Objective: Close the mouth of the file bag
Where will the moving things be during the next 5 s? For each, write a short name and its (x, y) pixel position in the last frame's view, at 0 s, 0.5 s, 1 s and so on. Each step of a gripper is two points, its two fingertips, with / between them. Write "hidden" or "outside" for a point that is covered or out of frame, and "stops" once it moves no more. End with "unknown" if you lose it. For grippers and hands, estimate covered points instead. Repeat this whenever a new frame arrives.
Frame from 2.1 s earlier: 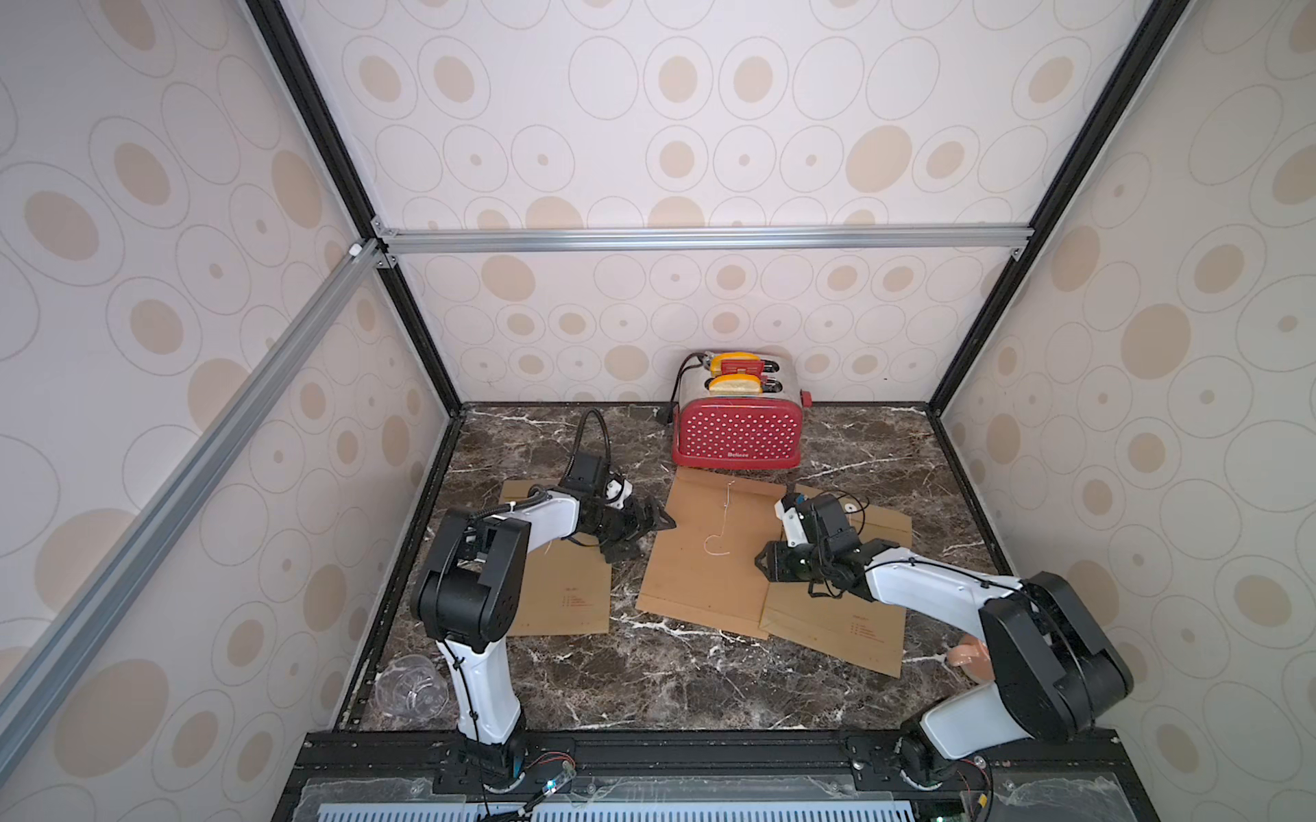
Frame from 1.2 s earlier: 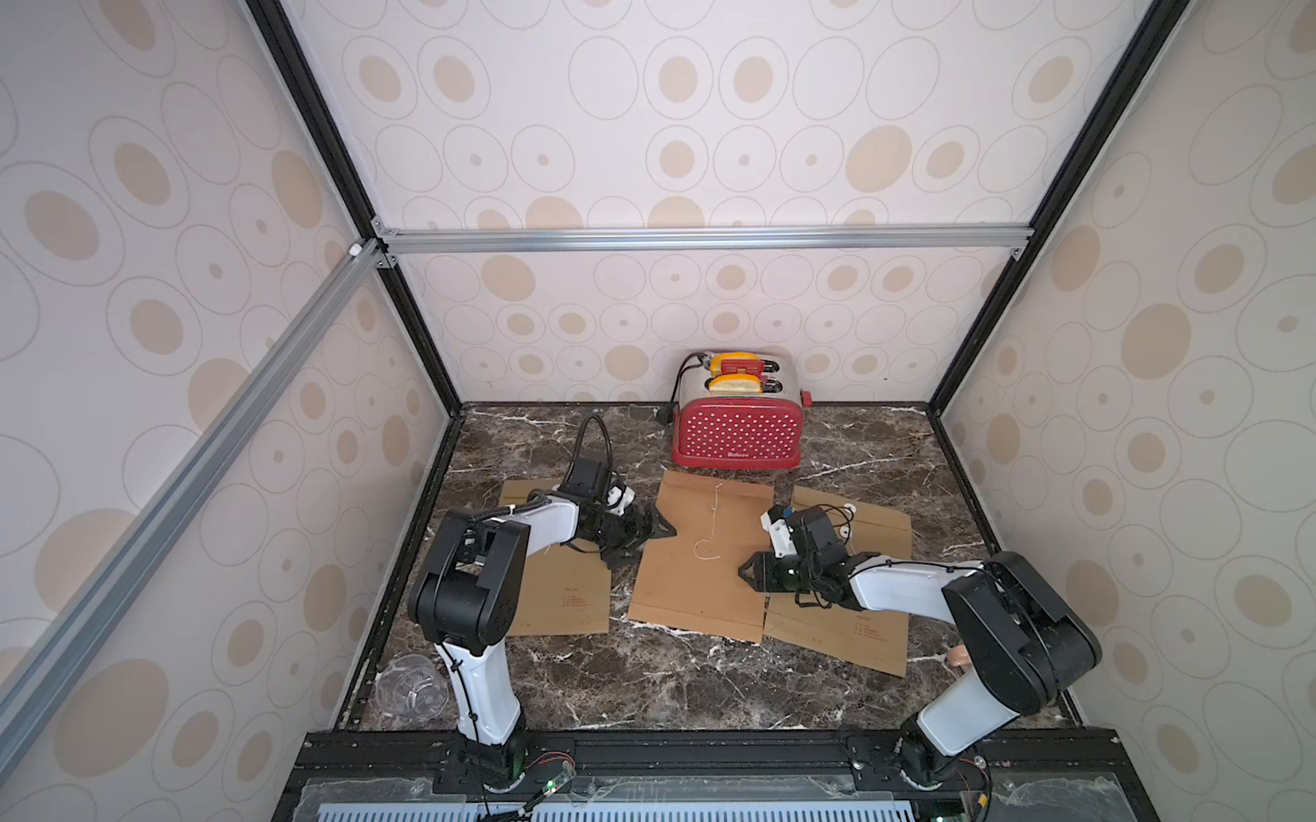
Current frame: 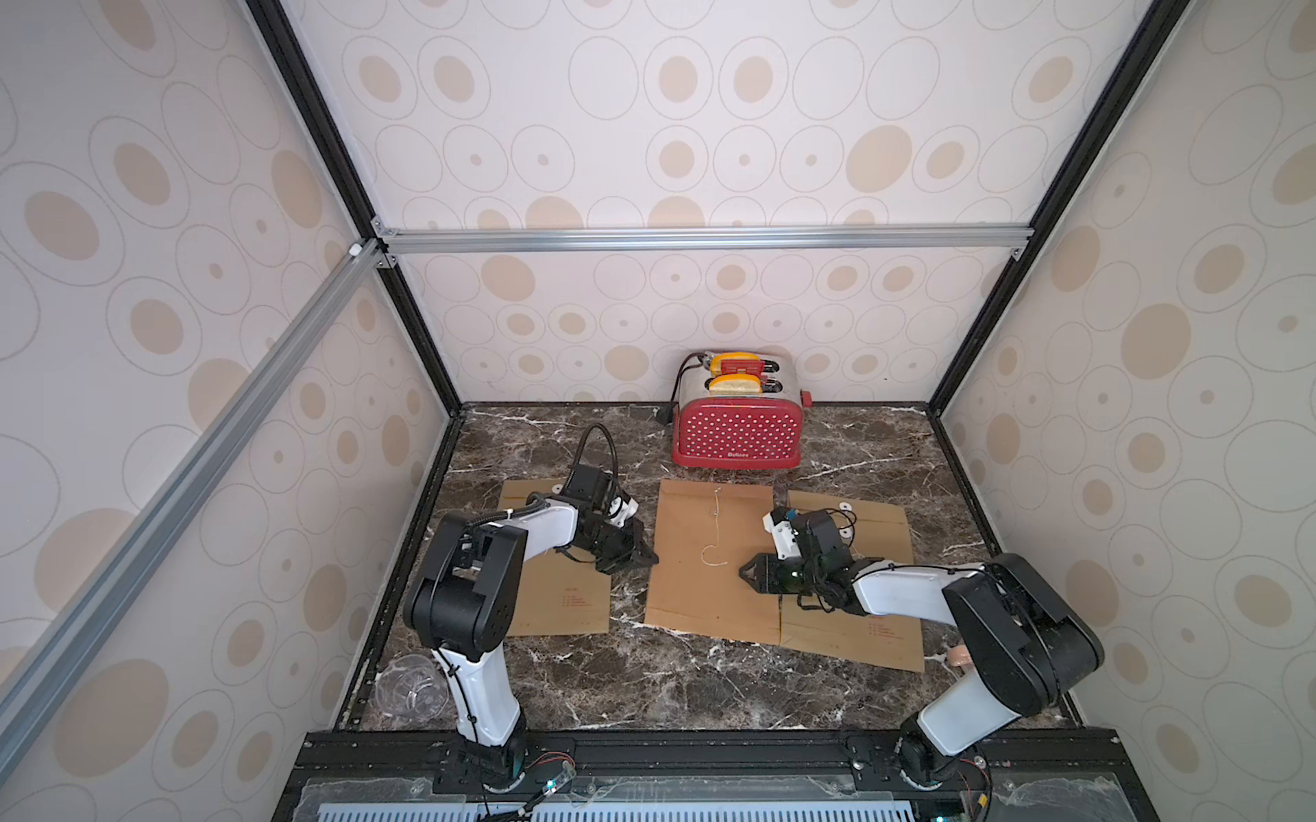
orange-brown string-tie file bag: (714, 559) (711, 532) (705, 525) (711, 547) (700, 560) (698, 562) (697, 561) (697, 561) (684, 535) (707, 466) (723, 470)
robot's left gripper: (656, 562)/(658, 562) (661, 526)/(662, 526) (663, 511)/(664, 510) (654, 546)/(656, 545) (639, 568)/(641, 567) (619, 573)/(641, 559) (638, 568)/(655, 556) (645, 567)/(647, 566) (645, 536)/(646, 535) (656, 462)/(657, 461) (662, 480)/(663, 480)
robot's right gripper: (739, 573)/(753, 574) (768, 550)/(784, 552) (792, 542)/(807, 548) (757, 565)/(772, 568) (746, 569)/(760, 571) (744, 566)/(757, 569) (742, 565)/(754, 567) (742, 564)/(754, 566) (766, 545)/(781, 547) (818, 484)/(831, 484) (813, 459)/(816, 463)

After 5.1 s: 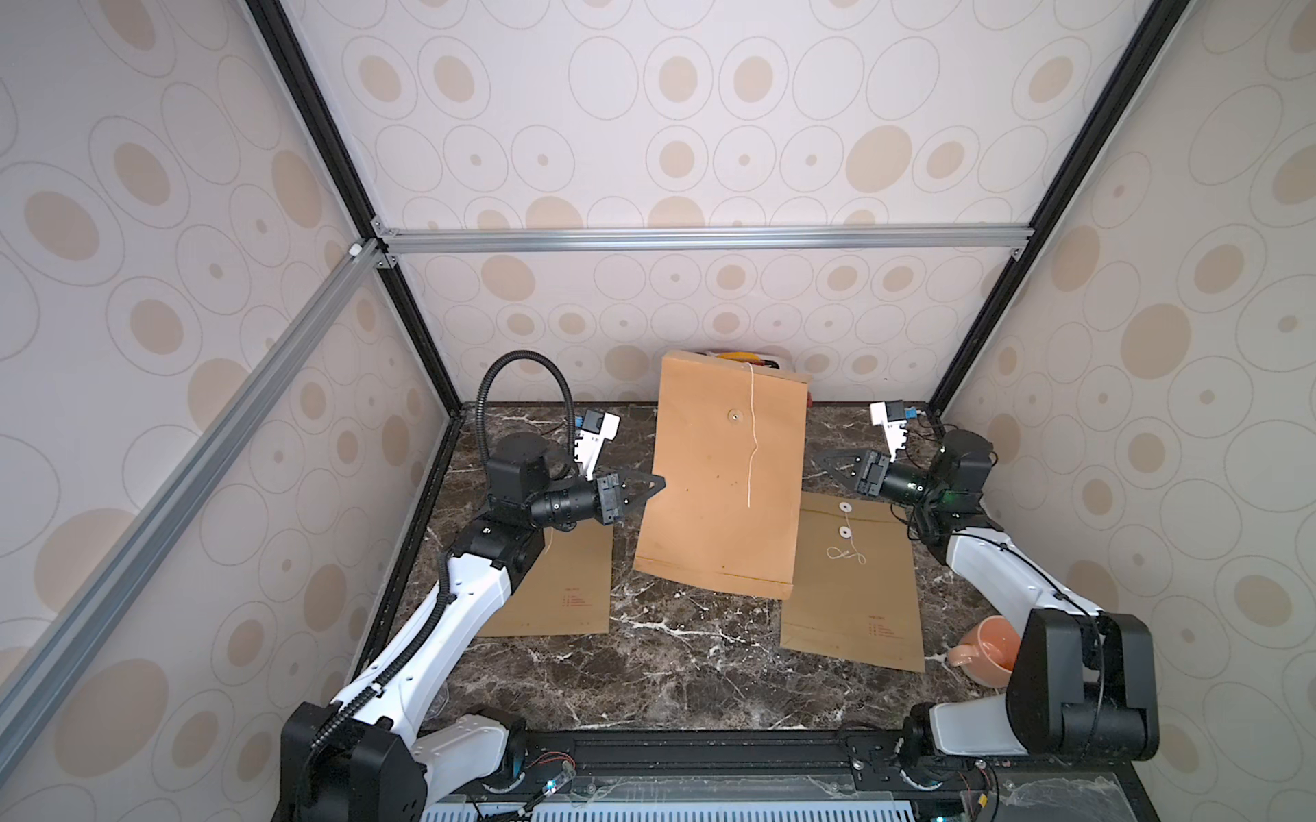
robot's left gripper: (663, 483)/(664, 483) (663, 483)/(664, 483) (650, 487)/(665, 491) (646, 404)/(661, 405) (665, 419)/(672, 428) (654, 432)/(668, 440) (661, 428)/(664, 431) (663, 427)/(664, 429) (667, 431)/(667, 432) (666, 439)/(666, 440) (668, 445)/(669, 446)
robot's right gripper: (814, 456)/(816, 458) (793, 445)/(793, 445) (795, 448)/(795, 448) (815, 462)/(815, 462) (814, 455)/(814, 454) (811, 456)/(811, 456) (804, 449)/(803, 448) (799, 447)/(799, 446) (798, 443)/(798, 443) (805, 444)/(811, 439) (834, 407)/(844, 397)

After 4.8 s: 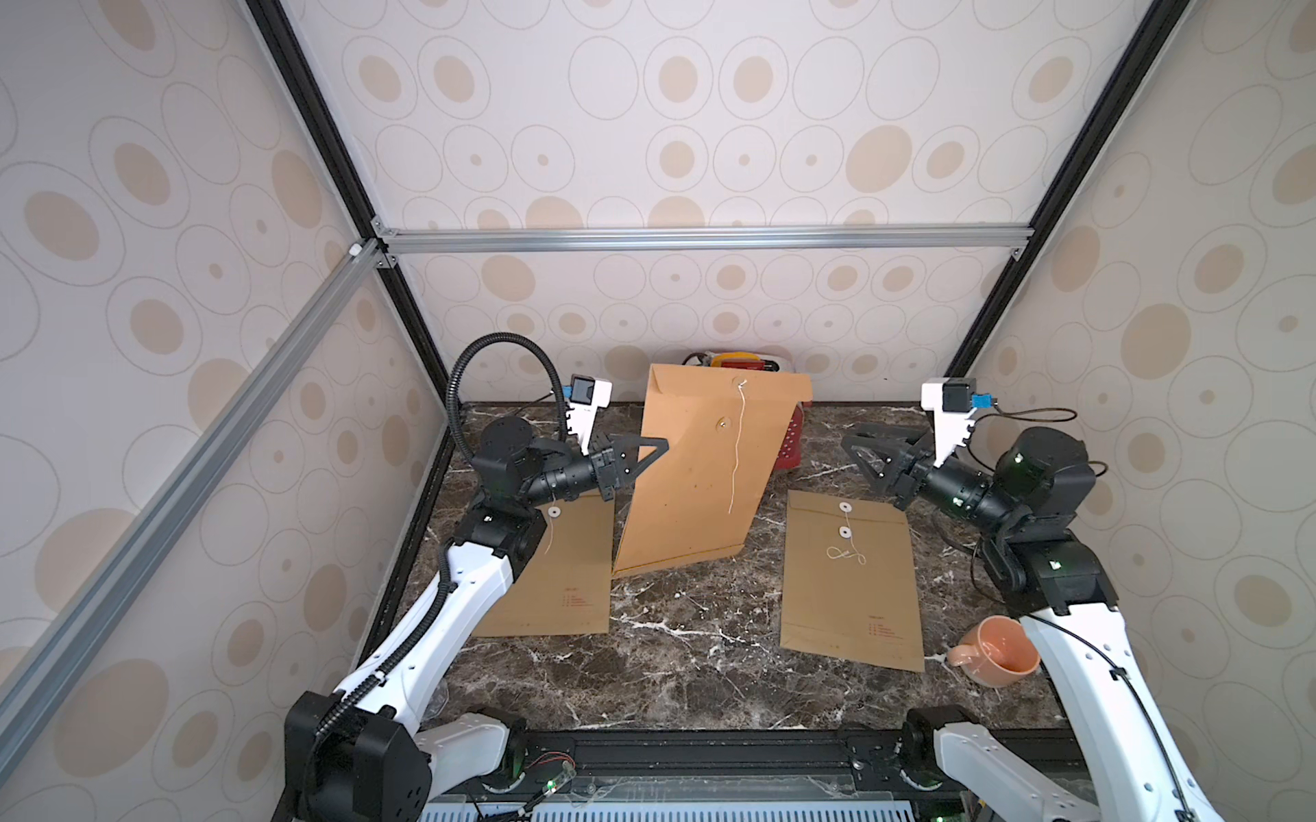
robot's right gripper: (842, 438)/(856, 428) (788, 396)/(794, 389) (751, 423)/(756, 416) (734, 441)/(738, 433) (755, 439)/(760, 429) (734, 448)/(741, 433) (735, 442)/(745, 424) (731, 449)/(738, 431) (725, 461)/(730, 445) (722, 481)/(725, 468) (729, 505)/(732, 494)

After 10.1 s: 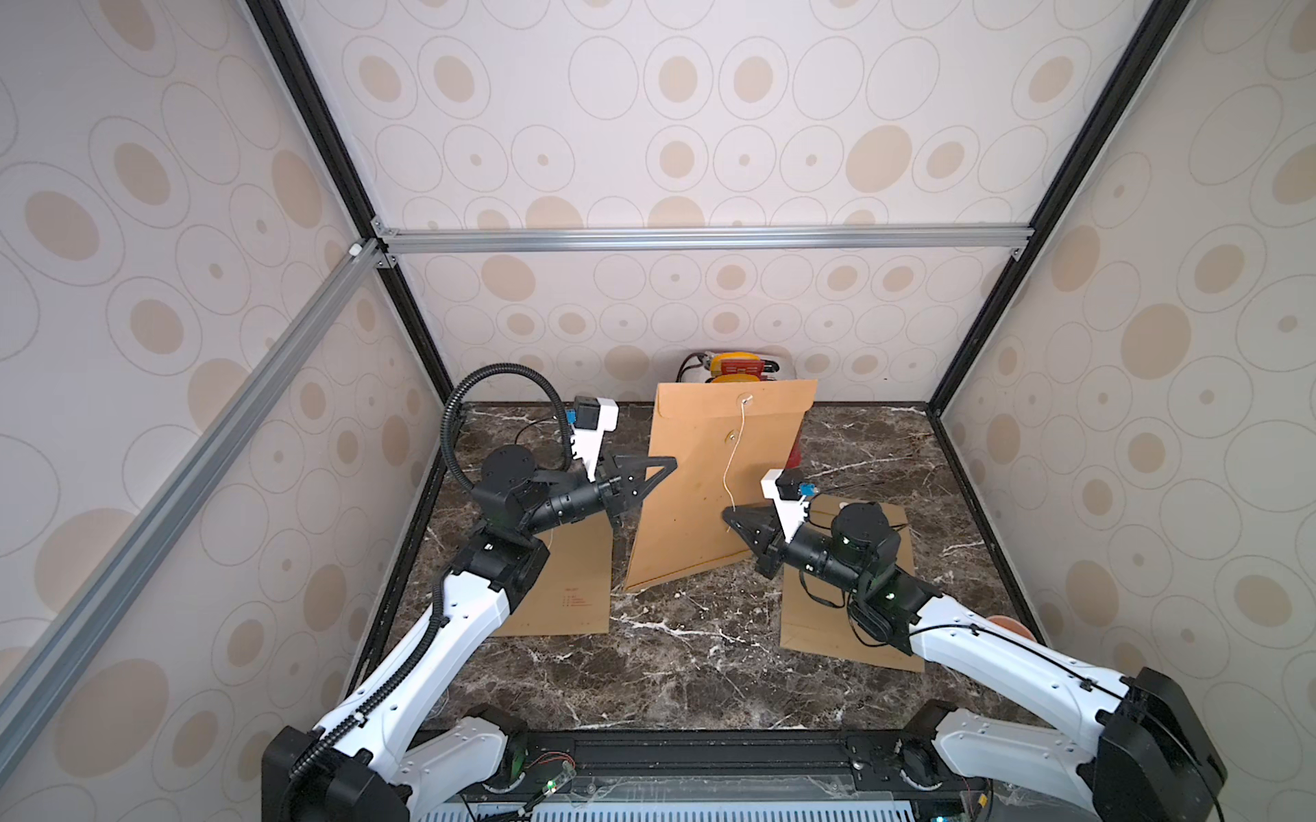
robot's right gripper: (724, 514)/(724, 513) (716, 523)/(717, 523) (706, 529)/(706, 529) (702, 530)/(703, 530) (695, 533)/(695, 532) (691, 533)/(691, 533) (702, 529)/(703, 529) (688, 531)/(689, 531) (685, 532)/(686, 532) (694, 531)/(695, 531) (721, 523)/(722, 523)

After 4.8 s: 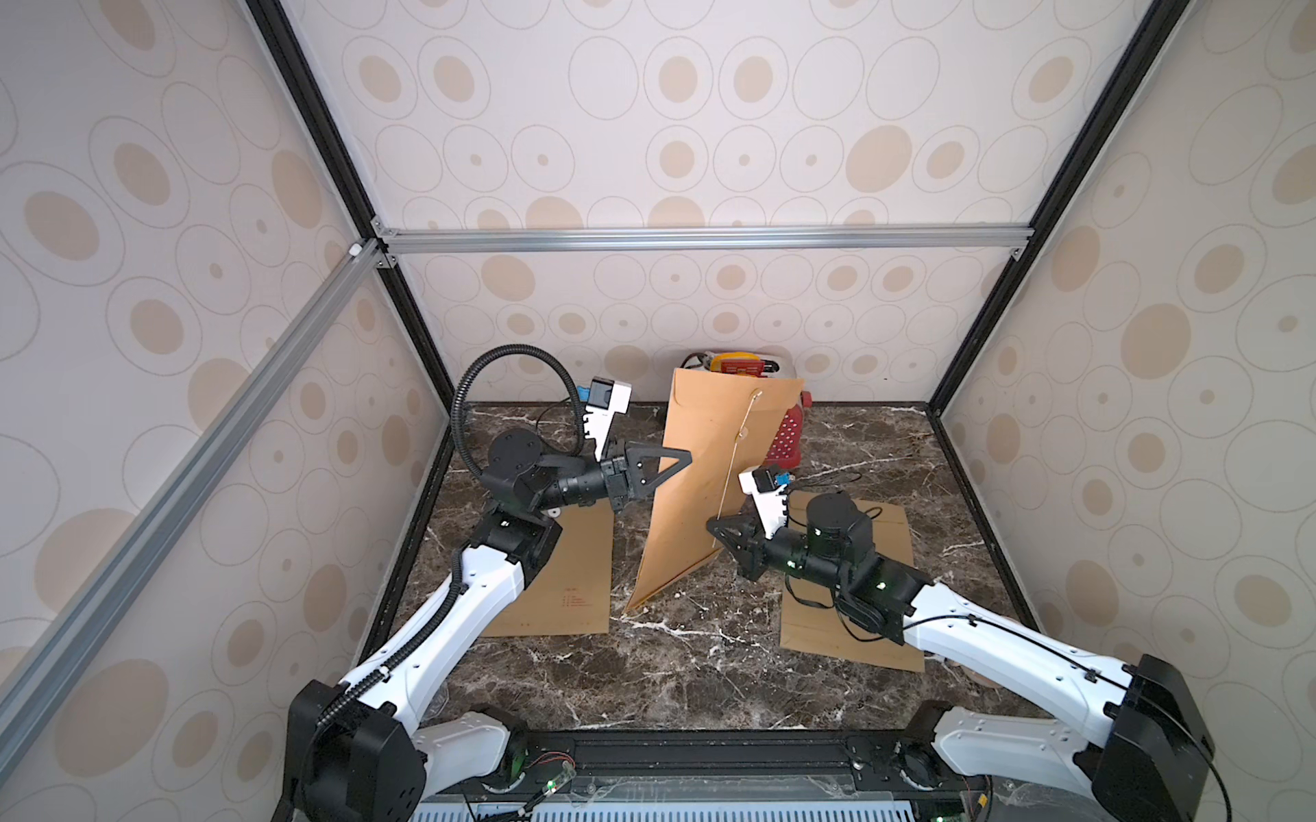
orange-brown string-tie file bag: (709, 481) (728, 487) (730, 487) (730, 487) (724, 487) (722, 485) (725, 484) (726, 486) stops
robot's right gripper: (708, 524)/(709, 524) (768, 507)/(769, 507) (805, 474)/(805, 474) (818, 458)/(819, 458) (824, 452)/(825, 452) (813, 419)/(814, 419) (811, 393)/(812, 393) (782, 398)/(783, 398) (732, 409)/(733, 408) (706, 412)/(707, 412) (710, 435)/(711, 434)

